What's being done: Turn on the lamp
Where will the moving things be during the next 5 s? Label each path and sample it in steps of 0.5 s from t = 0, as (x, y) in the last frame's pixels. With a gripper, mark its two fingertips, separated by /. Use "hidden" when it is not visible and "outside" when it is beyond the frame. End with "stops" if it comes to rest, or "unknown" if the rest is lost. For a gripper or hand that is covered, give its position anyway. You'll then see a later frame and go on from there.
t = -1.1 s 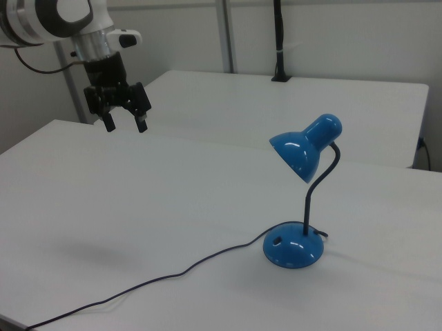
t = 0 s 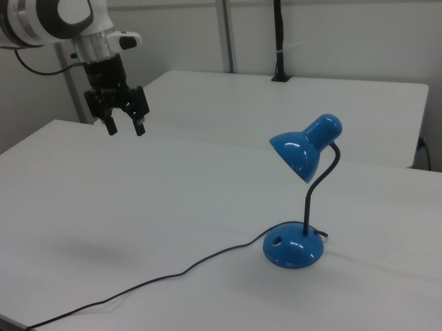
gripper: (141, 134)/(115, 134) (130, 140)/(128, 140) (155, 156)/(155, 156) (214, 212)/(214, 212) (241, 230)/(241, 230) (263, 233)/(262, 233) (281, 233)/(281, 233) (285, 234)/(285, 234) (285, 232)/(285, 232) (282, 235)/(282, 235) (280, 237)/(280, 236)

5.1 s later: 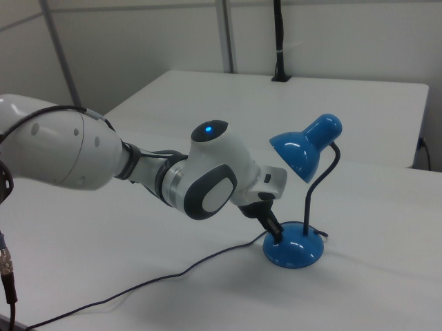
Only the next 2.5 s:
gripper: (280, 238)/(280, 238) (280, 238)/(280, 238) (281, 239)/(281, 238) (236, 229)/(236, 229) (167, 186)/(166, 185) (136, 151)/(127, 150)

